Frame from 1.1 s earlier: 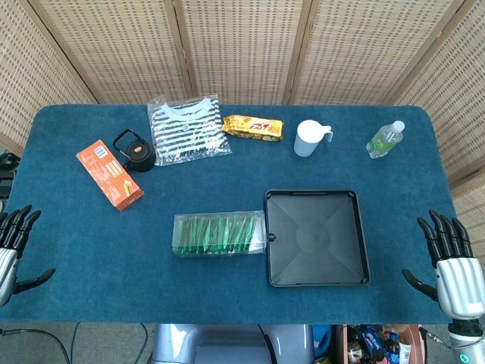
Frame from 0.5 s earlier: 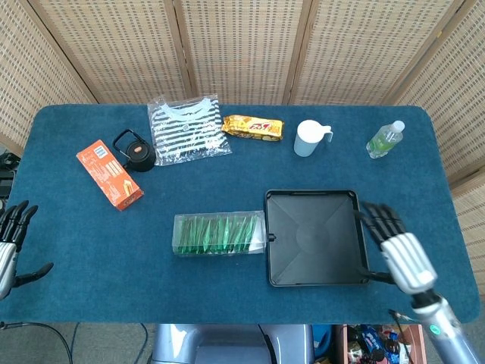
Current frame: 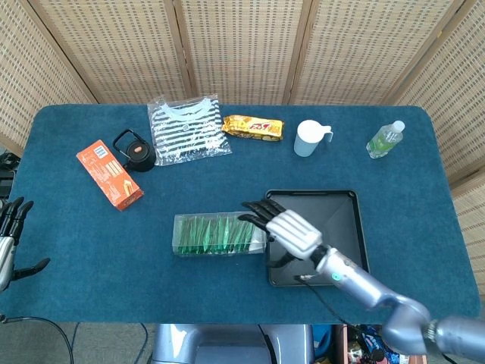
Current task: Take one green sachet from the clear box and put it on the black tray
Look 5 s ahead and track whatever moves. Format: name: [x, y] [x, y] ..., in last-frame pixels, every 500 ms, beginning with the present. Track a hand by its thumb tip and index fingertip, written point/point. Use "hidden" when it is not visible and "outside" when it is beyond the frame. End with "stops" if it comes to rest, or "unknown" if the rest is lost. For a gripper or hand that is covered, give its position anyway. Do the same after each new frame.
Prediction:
clear plastic box with hinged lid: [219, 234] [219, 234] [219, 233] [217, 232] [217, 219] [218, 218] [220, 216] stops
right robot hand: [268, 265]/[239, 218] [239, 263]/[209, 221] [235, 246]/[213, 211] [230, 218]/[217, 190] [244, 196]/[238, 173] [244, 188]/[242, 177] [249, 190]/[246, 161] [240, 204]/[236, 172] [226, 222]/[219, 208] [228, 230]/[221, 219] [231, 234]/[224, 221]

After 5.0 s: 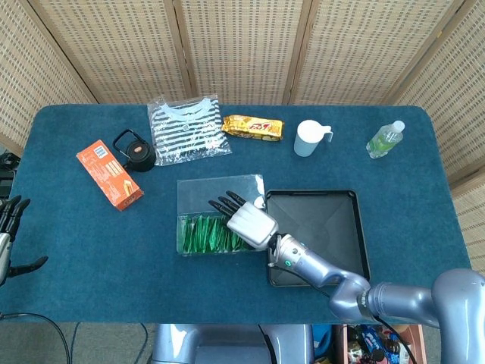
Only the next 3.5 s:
green sachet: [239, 233] [239, 233] [239, 233] [238, 233] [236, 232] [238, 223] [263, 208] [301, 224]
right robot hand: [231, 234]/[224, 221] [233, 236]/[224, 222] [234, 235]/[227, 224] [234, 233]/[229, 225] [232, 230]/[227, 224] [234, 220]/[229, 214] [265, 209]/[259, 202] [305, 224]/[299, 216]

